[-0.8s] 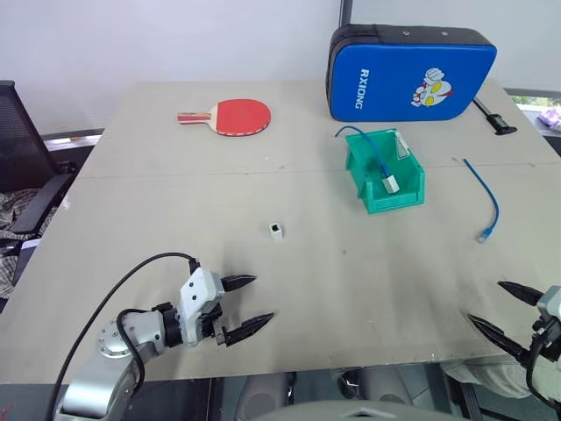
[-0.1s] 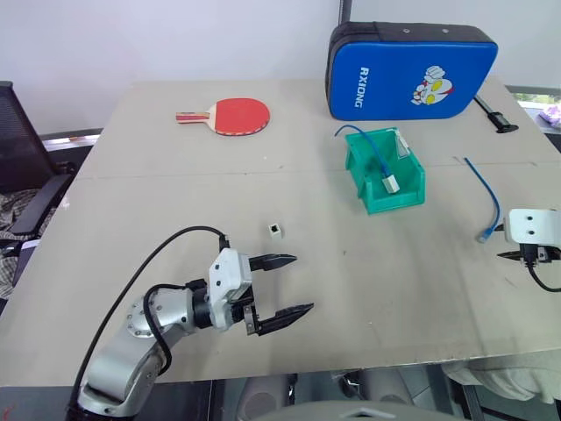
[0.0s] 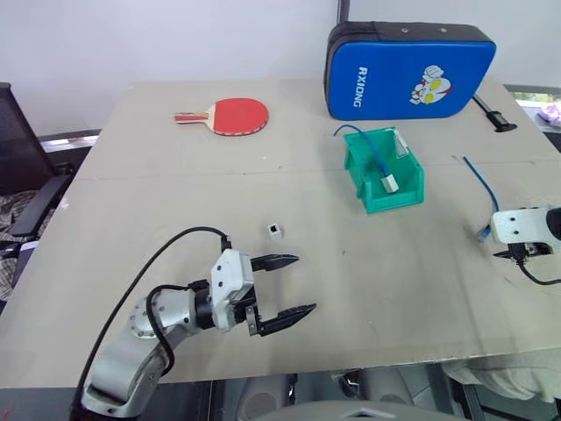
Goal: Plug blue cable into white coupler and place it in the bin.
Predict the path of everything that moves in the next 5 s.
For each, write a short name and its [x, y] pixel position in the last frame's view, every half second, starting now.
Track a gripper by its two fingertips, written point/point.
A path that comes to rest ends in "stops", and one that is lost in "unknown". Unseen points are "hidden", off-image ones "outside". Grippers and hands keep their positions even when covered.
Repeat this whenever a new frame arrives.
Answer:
blue network cable: [492, 198] [492, 199] [399, 230] [403, 232] [401, 232] [402, 232] [405, 228] [409, 221] [410, 218] stops
left gripper: [300, 258]/[316, 304] [295, 262]/[316, 307] [301, 246]/[321, 286] [331, 233]/[347, 271] [349, 225]/[367, 258] [357, 239]/[363, 250] [363, 242]/[365, 246] [350, 238]/[355, 244] [315, 227]/[325, 241] [279, 217]/[294, 237] [271, 221]/[284, 236]
right gripper: [493, 255]/[490, 229] [485, 239]/[486, 223] [366, 247]/[366, 239] [387, 263]/[393, 235] [411, 286]/[436, 250] [414, 286]/[447, 252] [382, 254]/[410, 239] [366, 235]/[387, 231] [366, 232]/[381, 228] [366, 228]/[375, 226] [367, 229]/[373, 227]

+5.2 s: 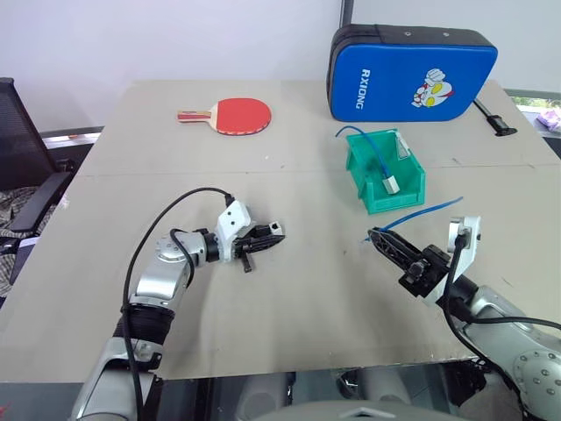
blue network cable: [412, 216] [388, 184] [372, 181] [354, 183] [333, 185] [326, 187] [386, 196] [363, 182] [338, 181] [328, 182] [333, 155]
white coupler: [276, 230] [336, 239] [341, 246] [339, 247] [337, 248] [339, 249] [338, 246] [333, 245] [330, 245] [330, 246] [344, 212]
left gripper: [275, 227]/[286, 236] [337, 234]/[345, 248] [342, 241]/[348, 254] [341, 242]/[347, 255] [340, 243]/[347, 255] [342, 244]/[348, 256] [338, 242]/[344, 255] [333, 240]/[339, 253] [330, 240]/[336, 253] [330, 241]/[337, 254] [345, 211]/[352, 220]
right gripper: [367, 231]/[373, 228] [344, 226]/[349, 219] [339, 232]/[343, 224] [334, 235]/[337, 227] [328, 240]/[331, 231] [330, 243]/[331, 232] [342, 243]/[345, 235] [334, 242]/[337, 232] [324, 241]/[326, 232] [325, 242]/[327, 232] [367, 218]/[391, 186]

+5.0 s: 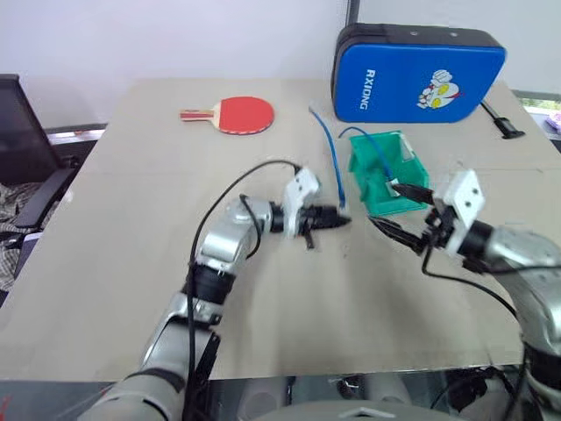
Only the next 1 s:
blue network cable: [333, 155] [368, 150] [399, 146]
white coupler: [344, 212] [375, 198] [402, 188]
left gripper: [345, 211]/[352, 220] [335, 188]/[347, 202] [305, 184]/[321, 205]
right gripper: [367, 218]/[391, 186] [394, 234]/[425, 208] [422, 253]/[457, 231]

